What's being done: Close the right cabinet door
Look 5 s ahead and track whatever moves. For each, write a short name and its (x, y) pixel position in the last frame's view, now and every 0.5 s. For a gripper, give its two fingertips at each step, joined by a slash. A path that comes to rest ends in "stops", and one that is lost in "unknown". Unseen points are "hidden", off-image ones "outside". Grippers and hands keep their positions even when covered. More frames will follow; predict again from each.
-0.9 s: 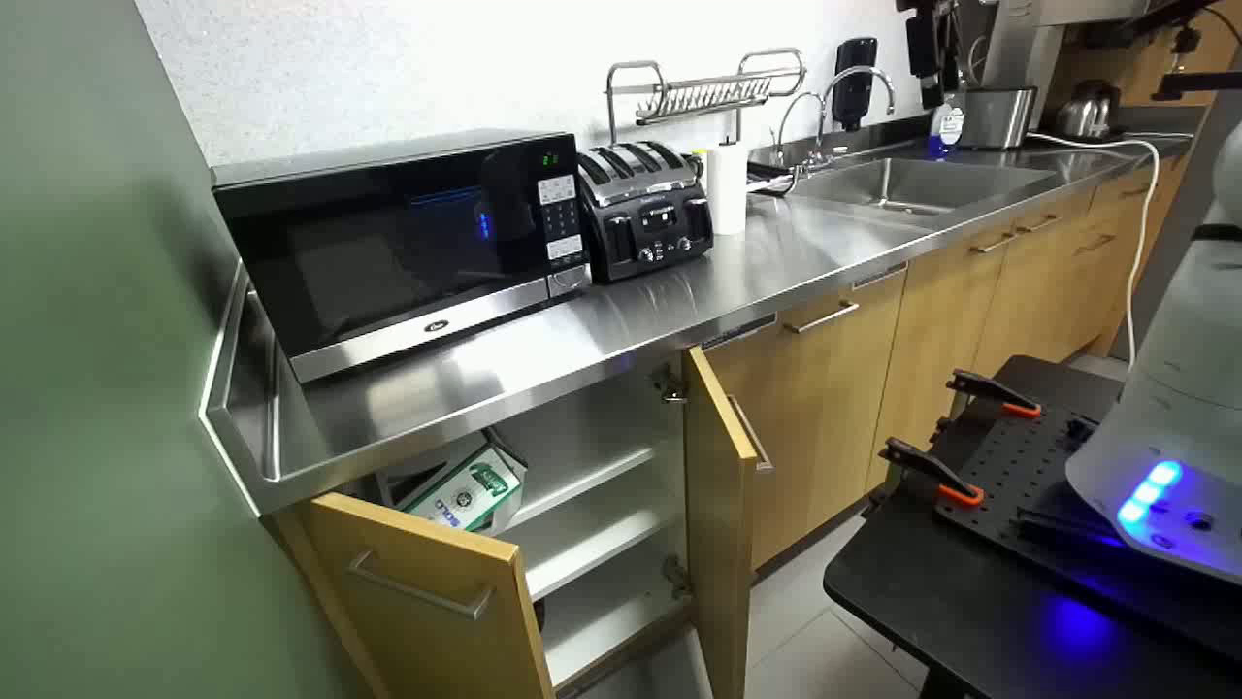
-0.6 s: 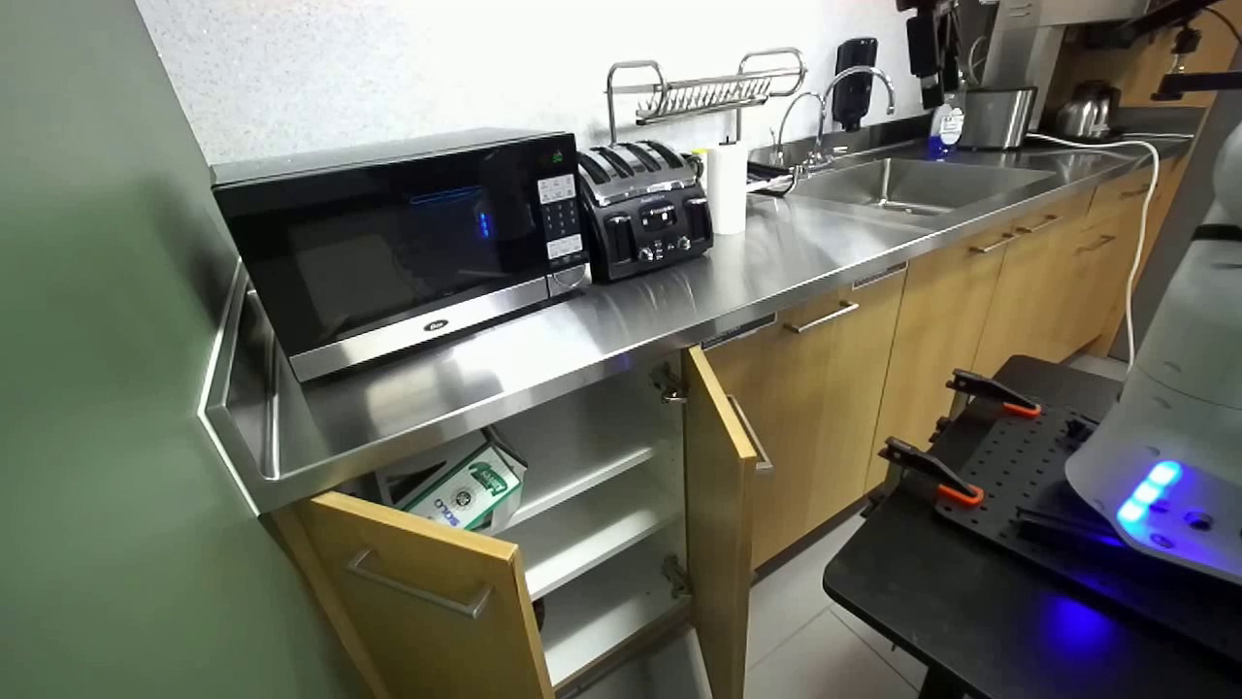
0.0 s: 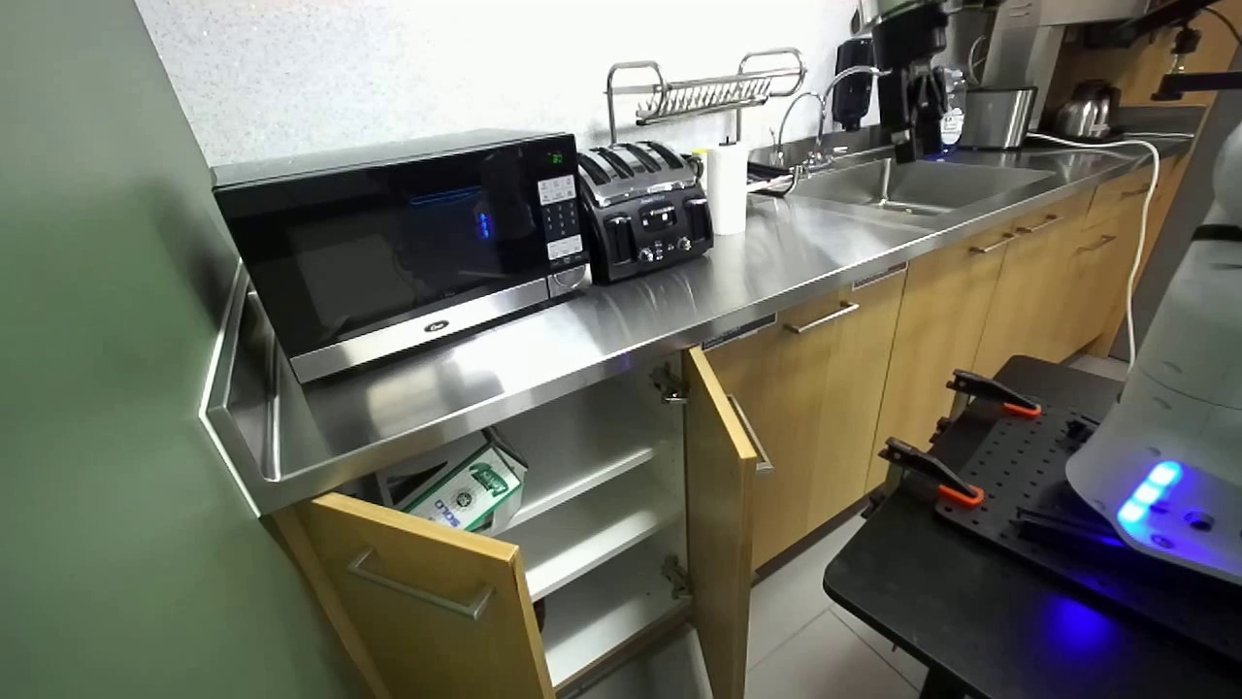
wooden cabinet door with metal handle: (720, 530) (720, 530) (720, 530) (720, 530) (720, 530) (720, 530) (720, 530) (720, 530) (720, 530) (708, 530) (672, 530)
gripper: (929, 153)/(906, 162) (906, 230)/(876, 234) (901, 235)/(863, 233) (858, 267)/(832, 258) (821, 304)/(820, 304) (815, 328)/(815, 328) (808, 333)/(807, 333) (792, 370)/(791, 370) (770, 406)/(770, 405) (726, 425)/(726, 424) (676, 439)/(675, 439)

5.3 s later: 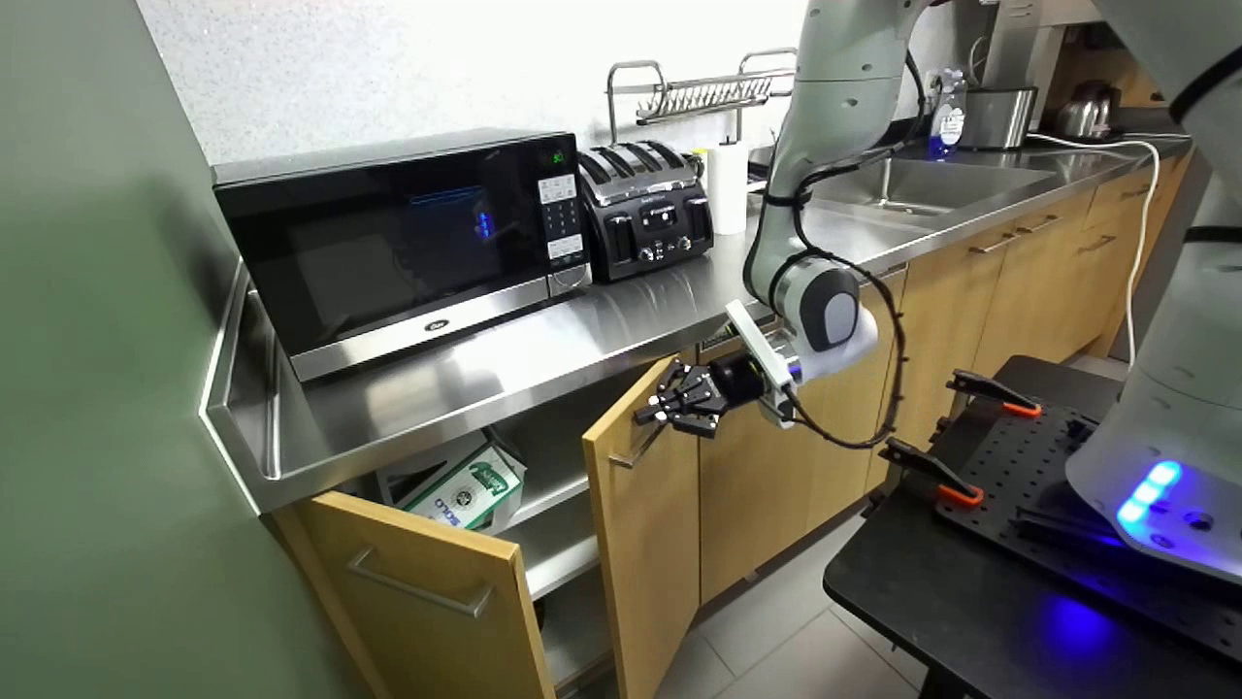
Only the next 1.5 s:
wooden cabinet door with metal handle: (648, 530) (633, 518) (623, 507) (623, 507)
gripper: (639, 422)/(639, 421) (610, 407)/(610, 407) (588, 412)/(588, 412) (636, 429)/(636, 428)

